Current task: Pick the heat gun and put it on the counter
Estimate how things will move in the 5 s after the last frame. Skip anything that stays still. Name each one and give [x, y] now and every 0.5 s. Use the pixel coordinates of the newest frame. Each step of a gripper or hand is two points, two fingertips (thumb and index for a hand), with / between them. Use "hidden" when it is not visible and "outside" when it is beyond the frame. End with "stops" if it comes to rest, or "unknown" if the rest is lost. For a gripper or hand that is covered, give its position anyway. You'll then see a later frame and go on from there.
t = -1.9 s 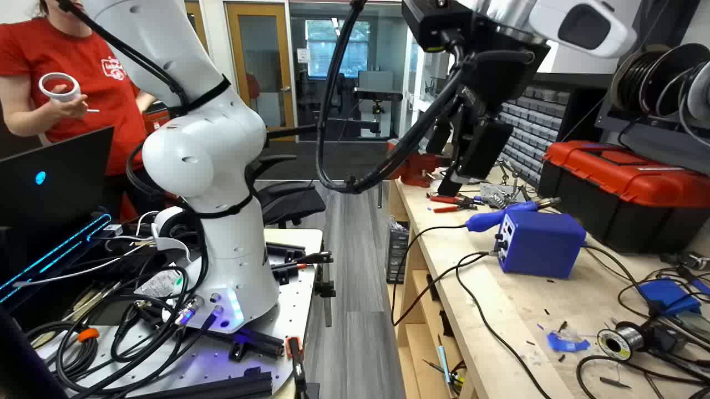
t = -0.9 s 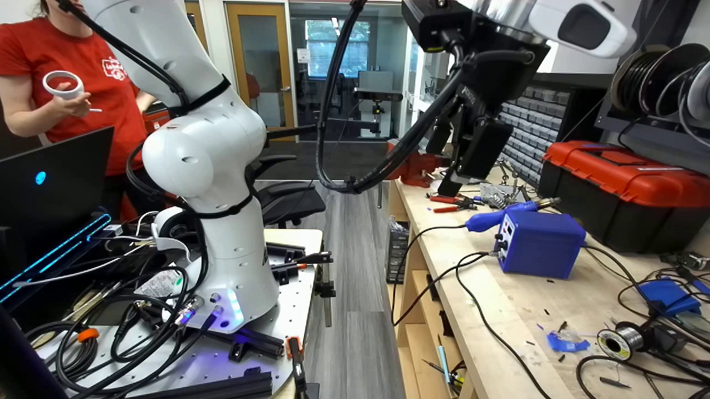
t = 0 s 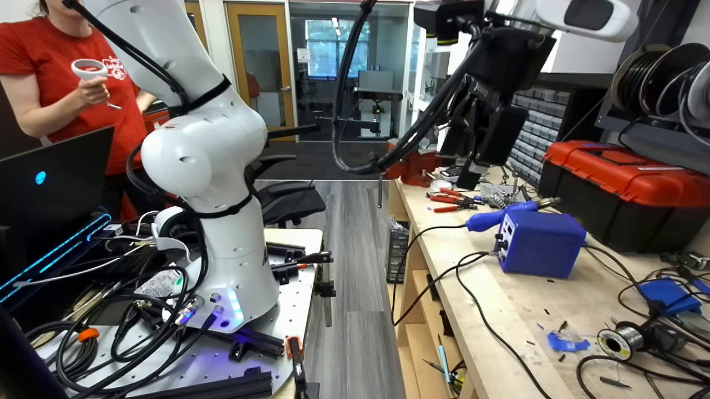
white VR controller: [91, 76] [116, 73] [141, 73] [142, 71] [98, 65] [106, 69] [114, 72] [127, 77] [144, 84] [143, 79] [105, 76]
hand on the left: [94, 78]/[106, 80] [118, 73]/[130, 75] [144, 73]/[155, 76] [145, 72]/[157, 74] [105, 60]/[122, 59] [112, 65]/[128, 64] [119, 69]/[133, 69] [131, 74]/[144, 76] [147, 81]/[159, 84] [146, 77]/[159, 79] [109, 75]/[123, 76]
gripper: [465, 189]/[448, 158] [497, 179]/[481, 161] [510, 182]/[496, 169] [505, 188]/[491, 177] [504, 185]/[490, 175] [504, 186]/[489, 175] [495, 182]/[489, 170] [491, 179]/[489, 166] [487, 187]/[484, 173] [486, 197]/[483, 181] [486, 199]/[483, 183]

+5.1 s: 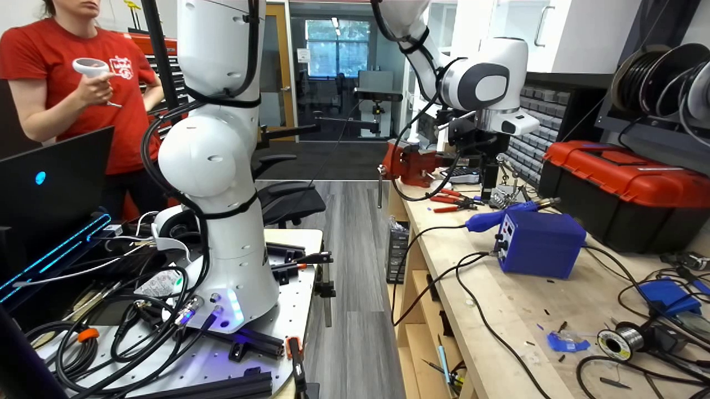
white VR controller: [92, 75] [111, 77] [120, 80] [123, 86] [126, 89] [130, 90] [133, 88] [133, 89] [131, 86] [122, 85] [103, 62]
hand on the left: [98, 74]/[112, 75] [117, 76]/[131, 75] [125, 78]/[140, 76] [128, 83]/[143, 82] [130, 87]/[145, 86] [133, 88]/[145, 89] [134, 86]/[146, 89] [134, 86]/[147, 90] [132, 84]/[146, 86] [121, 81]/[134, 84] [102, 59]/[116, 61]
gripper: [486, 199]/[483, 183] [481, 205]/[477, 190] [485, 206]/[479, 191] [494, 211]/[485, 195] [498, 218]/[488, 202] [498, 219]/[489, 203] [498, 214]/[491, 201] [496, 224]/[490, 213] [499, 223]/[495, 215] [500, 222]/[498, 217] [505, 214]/[504, 209]

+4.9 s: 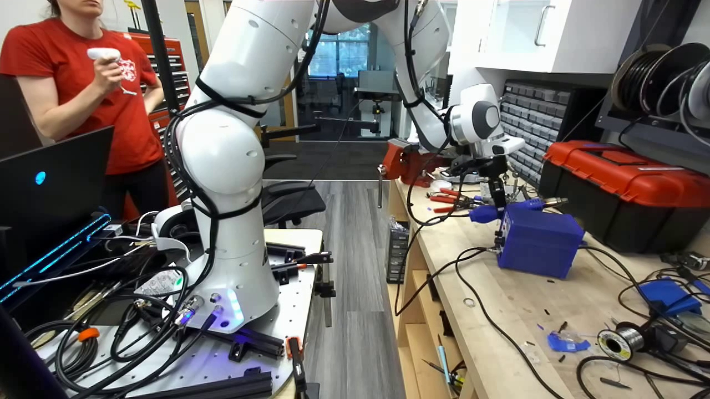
blue heat gun: [511, 209] [526, 186] [540, 175] [554, 166] [562, 178] [571, 191] [570, 212] [563, 234] [549, 249] [539, 273] [534, 286]
white VR controller: [104, 63] [93, 54] [79, 49] [65, 44] [61, 59] [57, 76] [55, 92] [70, 108] [83, 123] [92, 134] [94, 129]
hand on the left: [104, 60]/[118, 62] [91, 50]/[105, 53] [77, 46]/[93, 47] [64, 42]/[81, 42] [61, 58]/[78, 59] [59, 74]/[76, 76] [57, 92]/[73, 94] [72, 108]/[88, 110] [84, 123]/[101, 124] [95, 133]/[111, 134] [97, 128]/[113, 130]
gripper: [503, 217]/[502, 212] [518, 194]/[516, 189] [533, 181]/[530, 176] [544, 174]/[541, 170] [552, 183]/[548, 178] [556, 200]/[552, 195] [554, 221]/[550, 215] [546, 242]/[541, 235] [534, 258]/[530, 250] [524, 280]/[520, 271] [516, 297]/[513, 287]

